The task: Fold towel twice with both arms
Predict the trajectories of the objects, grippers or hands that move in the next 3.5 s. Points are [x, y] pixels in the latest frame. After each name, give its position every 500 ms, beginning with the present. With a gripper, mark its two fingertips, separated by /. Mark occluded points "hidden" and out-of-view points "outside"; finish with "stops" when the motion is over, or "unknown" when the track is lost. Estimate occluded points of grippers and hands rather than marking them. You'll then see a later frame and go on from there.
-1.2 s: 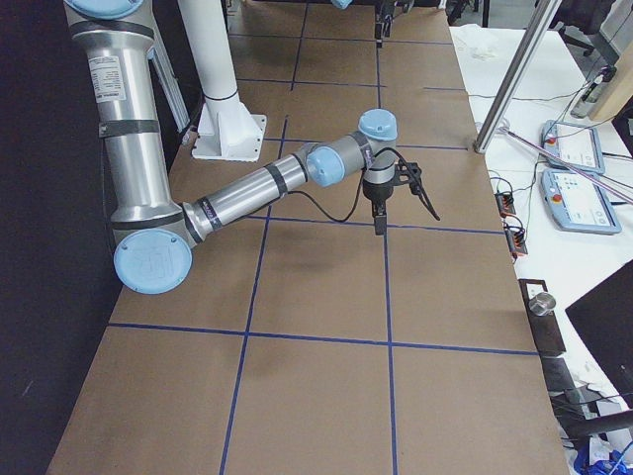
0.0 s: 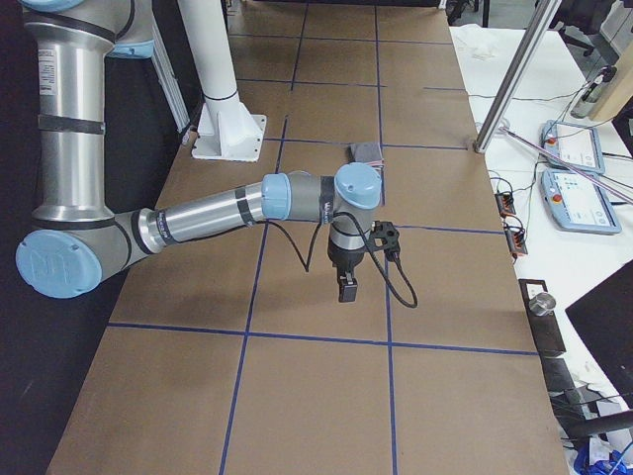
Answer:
robot's right gripper: [338, 267]/[344, 298] [333, 273]/[339, 306] [336, 271]/[342, 304] [334, 273]/[340, 306] [323, 281]/[325, 314] [324, 313]/[324, 348] [336, 318]/[335, 352] [341, 313]/[340, 347]

